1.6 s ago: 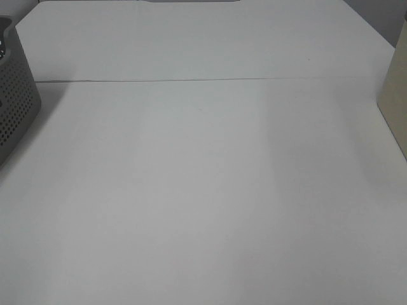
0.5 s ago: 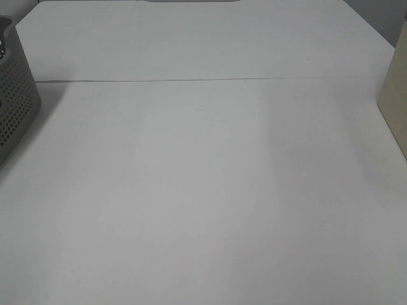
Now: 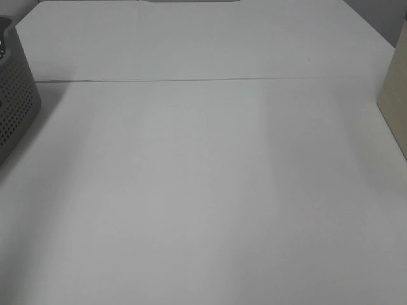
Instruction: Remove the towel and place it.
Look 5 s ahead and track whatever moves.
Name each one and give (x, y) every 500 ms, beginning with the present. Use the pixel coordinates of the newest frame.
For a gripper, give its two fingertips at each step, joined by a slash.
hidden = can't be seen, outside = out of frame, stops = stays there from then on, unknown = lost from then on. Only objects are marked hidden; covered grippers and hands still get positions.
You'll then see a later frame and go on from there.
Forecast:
dark grey towel: hidden hidden hidden hidden hidden hidden hidden hidden hidden (72, 61) (94, 70)

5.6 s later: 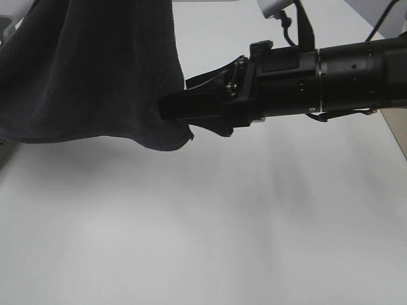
dark grey towel: (94, 74) (101, 76) (109, 78) (124, 82) (174, 91) (213, 95) (212, 75) (211, 55) (207, 51) (204, 49) (202, 49)
right gripper: (160, 108)/(186, 86) (167, 113)/(185, 96) (173, 117)/(183, 105) (178, 121)/(182, 113) outside outside outside outside outside outside outside

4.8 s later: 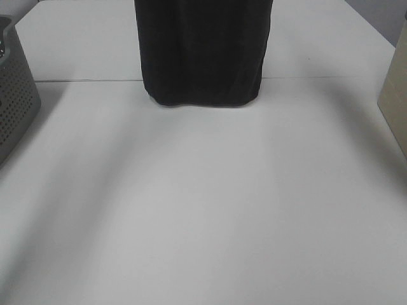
dark grey towel: (202, 48) (201, 49) (200, 50) (194, 52) (193, 52) (202, 54) (200, 59) (195, 65) (197, 132) (202, 197) (207, 224)

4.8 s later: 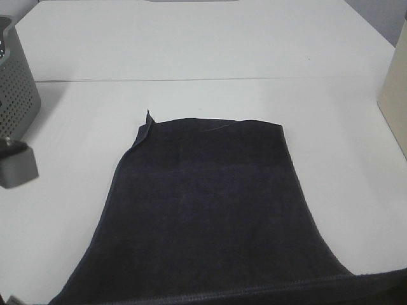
left gripper: outside outside outside outside outside outside outside outside (79, 125)/(123, 122) (101, 129)/(140, 122) (116, 130)/(151, 120)
right gripper: outside outside outside outside outside outside outside (323, 246)/(371, 243) (313, 140)/(350, 155) (299, 102)/(328, 121) (286, 109)/(310, 127)

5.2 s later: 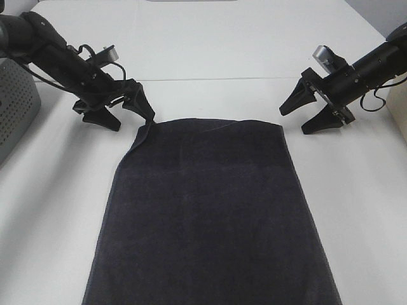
dark grey towel: (210, 224) (210, 224) (210, 224) (209, 224) (208, 224) (204, 203) (205, 192) (207, 192) (208, 197) (209, 202) (209, 203)
left gripper: (118, 129)/(153, 119) (133, 129)/(167, 119) (147, 130)/(178, 121) (158, 130)/(165, 126) (158, 129)/(164, 126) (163, 74)/(168, 69) (162, 59)/(167, 54) (162, 62)/(167, 57) (160, 70)/(166, 65) (155, 78)/(163, 71) (153, 82)/(164, 76)
right gripper: (282, 112)/(304, 131) (264, 122)/(290, 134) (249, 131)/(275, 136) (250, 136)/(257, 136) (252, 133)/(257, 133) (251, 91)/(256, 92) (251, 67)/(256, 68) (250, 63)/(255, 65) (247, 65)/(257, 67) (241, 65)/(261, 68) (240, 65)/(264, 69)

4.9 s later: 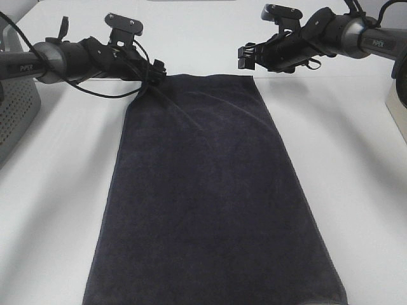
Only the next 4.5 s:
left gripper: (156, 83)/(164, 74) (131, 80)/(161, 84) (64, 14)/(114, 20) outside outside outside outside outside outside outside
right gripper: (240, 64)/(263, 68) (239, 69)/(268, 73) (270, 8)/(308, 14) outside outside outside outside outside outside outside

